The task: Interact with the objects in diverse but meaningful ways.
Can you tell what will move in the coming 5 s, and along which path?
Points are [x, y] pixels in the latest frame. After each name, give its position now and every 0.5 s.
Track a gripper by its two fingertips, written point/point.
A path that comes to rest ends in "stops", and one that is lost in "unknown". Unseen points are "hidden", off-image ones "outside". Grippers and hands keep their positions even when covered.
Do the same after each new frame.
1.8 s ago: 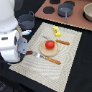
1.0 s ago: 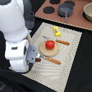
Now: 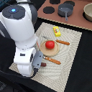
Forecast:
gripper: [34, 64]/[35, 62] [38, 68]/[43, 56] [43, 61]/[48, 49] [48, 53]/[52, 41] [53, 46]/[56, 35] [53, 43]/[56, 32] [50, 45]/[54, 34] [50, 46]/[53, 35] [49, 46]/[53, 36] [49, 47]/[52, 37] [48, 48]/[51, 38]

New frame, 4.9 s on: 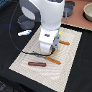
red tomato: hidden hidden hidden hidden [44, 27] [43, 14] [41, 3] [37, 2] [34, 7] [31, 12] [28, 15]
gripper: [48, 48]/[52, 38] [48, 47]/[51, 41] [49, 47]/[52, 40] [49, 42]/[52, 35] [44, 29]/[47, 22] [41, 14]/[44, 8] [40, 3]/outside [36, 2]/outside [32, 9]/[34, 4] [30, 12]/[31, 8] [27, 17]/[28, 13]

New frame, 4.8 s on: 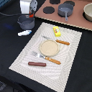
red tomato: [29, 14] [26, 17] [23, 21] [25, 24] [28, 24] hidden hidden hidden hidden hidden hidden
gripper: [28, 15]/[29, 11] [25, 18]/[26, 14] [27, 15]/[28, 9] [29, 12]/[29, 6] [31, 16]/[30, 9] [32, 20]/[29, 13] [31, 22]/[28, 15] [31, 25]/[28, 18] [30, 28]/[28, 21] [30, 30]/[27, 23] [29, 30]/[27, 24]

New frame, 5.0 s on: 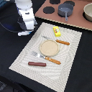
gray two-handled pot: [26, 22] [26, 22] [26, 22] [25, 19] [26, 16] [31, 12] [35, 8] [39, 3] [43, 0] [46, 0] [48, 0]
gripper: [29, 30]/[27, 24] [29, 29]/[28, 27] [28, 28]/[28, 28] [27, 25]/[27, 25] [28, 22]/[28, 22] [33, 17]/[33, 17] [37, 13]/[37, 13] [41, 6]/[41, 6] outside outside [48, 1]/[48, 1]

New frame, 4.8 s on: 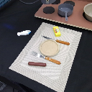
gray two-handled pot: [48, 0] [48, 0] [48, 1] [48, 2] [48, 3] [49, 5] [49, 6] stops
gripper: [48, 0]/[48, 0] [48, 2]/[48, 1] [47, 3]/[47, 3] [47, 5]/[47, 5] [48, 7]/[48, 7] [48, 9]/[48, 9] [48, 11]/[48, 10] [48, 12]/[49, 7] [50, 6]/[51, 0] [53, 2]/outside [54, 1]/outside

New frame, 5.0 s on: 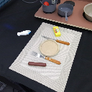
small yellow carton: [57, 31] [57, 31] [57, 31] [57, 31] [57, 31] [57, 31] [57, 31] [57, 31] [57, 32] [60, 31] [64, 30]
gripper: [54, 1]/outside [53, 7]/[60, 1] [51, 15]/[60, 10] [50, 22]/[61, 18] [50, 26]/[61, 24] [50, 27]/[62, 25] [51, 30]/[62, 28] [52, 33]/[63, 31] [55, 34]/[61, 33] [56, 33]/[61, 33] [62, 31]/[67, 31]

